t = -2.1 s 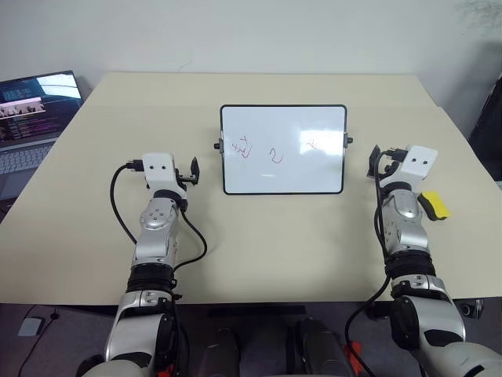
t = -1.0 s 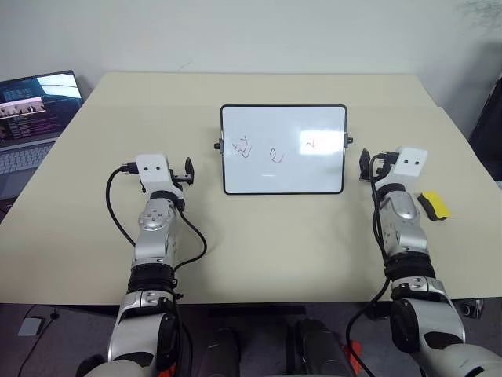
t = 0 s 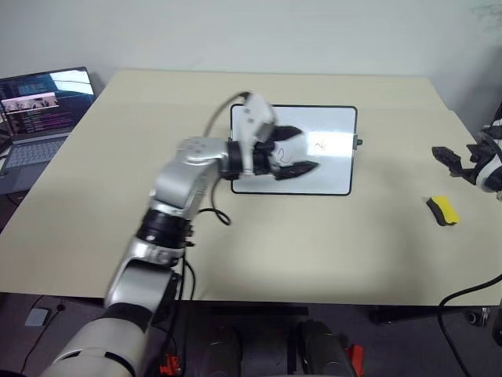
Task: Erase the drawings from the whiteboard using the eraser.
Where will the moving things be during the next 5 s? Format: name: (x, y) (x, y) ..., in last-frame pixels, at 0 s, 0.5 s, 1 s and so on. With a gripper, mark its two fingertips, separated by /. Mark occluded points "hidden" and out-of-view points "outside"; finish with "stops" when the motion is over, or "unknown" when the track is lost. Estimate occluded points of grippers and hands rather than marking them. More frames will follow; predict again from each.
yellow and black eraser: (443, 210) (434, 204) (434, 204) (434, 204) (372, 164) (275, 117) (226, 137) (244, 126) hidden (232, 161) hidden
left gripper: (319, 164)/(303, 131) (357, 194)/(343, 164) (356, 200)/(341, 170) (352, 199)/(338, 169) (292, 192)/(274, 166) (215, 185)/(191, 165) (223, 188)/(199, 171) (232, 186)/(209, 164) (235, 192)/(211, 170) (232, 187)/(208, 165) (231, 183)/(205, 161)
right gripper: (432, 149)/(468, 145) (431, 186)/(462, 186) (420, 197)/(449, 200) (427, 202)/(443, 200) (364, 165)/(379, 159) (267, 123)/(281, 111) (220, 144)/(230, 131) (235, 135)/(246, 124) (227, 155)/(238, 143) (235, 155)/(246, 143) (242, 148)/(253, 136)

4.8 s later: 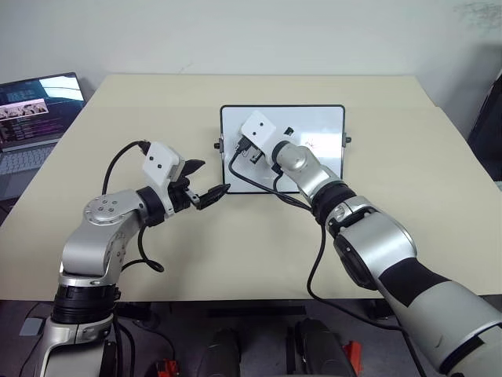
yellow and black eraser: hidden (239, 160) (258, 137) (291, 141) (325, 145) (351, 144) (355, 144) (360, 145) (351, 135) (338, 130) (292, 134)
left gripper: (231, 184)/(206, 162) (231, 181)/(205, 159) (231, 178)/(206, 156) (226, 179)/(202, 155) (221, 180)/(198, 153) (219, 179)/(197, 152) (226, 177)/(204, 150) (232, 175)/(210, 148) (239, 174)/(218, 147) (239, 173)/(218, 146) (239, 180)/(219, 154)
right gripper: (247, 137)/(258, 125) (235, 166)/(245, 154) (253, 143)/(264, 131) (285, 147)/(297, 134) (317, 151)/(330, 138) (342, 150)/(356, 137) (348, 151)/(361, 137) (353, 152)/(366, 137) (342, 142)/(356, 128) (329, 137)/(343, 123) (286, 142)/(298, 127)

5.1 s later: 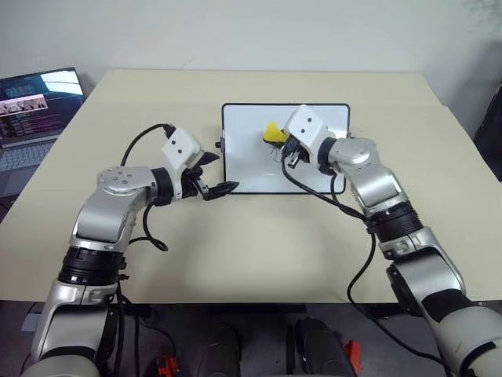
yellow and black eraser: (278, 136) (273, 141) (270, 170) (283, 147) (278, 174) (287, 163) (350, 147) (373, 145) (378, 143) (378, 143) (373, 142)
left gripper: (239, 183)/(220, 157) (242, 194)/(222, 167) (241, 192)/(221, 165) (242, 190)/(222, 163) (242, 189)/(224, 163) (240, 188)/(221, 162) (217, 180)/(198, 151) (213, 183)/(194, 153) (212, 183)/(194, 153) (212, 183)/(194, 153) (216, 180)/(196, 150)
right gripper: (274, 143)/(285, 129) (270, 148)/(279, 134) (268, 177)/(275, 163) (281, 154)/(289, 141) (276, 181)/(284, 167) (282, 170)/(293, 157) (345, 154)/(356, 138) (369, 153)/(380, 137) (372, 151)/(384, 135) (371, 151)/(383, 134) (367, 150)/(379, 133)

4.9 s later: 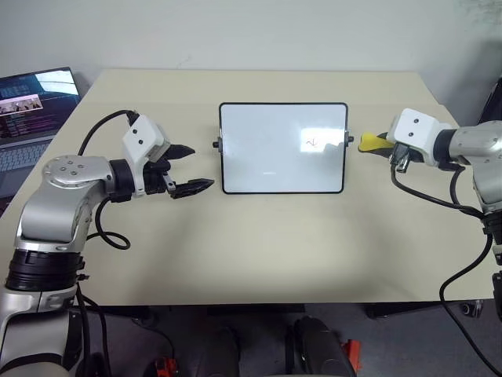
yellow and black eraser: (376, 144) (363, 134) (323, 126) (314, 133) (300, 152) (319, 133) (297, 156) (311, 147) (364, 149) (419, 200) (438, 208)
left gripper: (215, 181)/(195, 152) (220, 175)/(200, 145) (255, 178)/(232, 153) (260, 184)/(238, 159) (264, 189)/(242, 163) (264, 190)/(242, 164) (264, 189)/(242, 164) (273, 192)/(254, 164) (295, 201)/(278, 171) (326, 213)/(312, 181) (317, 199)/(300, 170)
right gripper: (369, 152)/(382, 135) (357, 141)/(369, 126) (318, 134)/(329, 120) (311, 140)/(321, 126) (298, 159)/(307, 146) (315, 140)/(325, 127) (294, 163)/(303, 150) (305, 153)/(318, 141) (356, 154)/(372, 144) (412, 199)/(429, 195) (406, 192)/(439, 186)

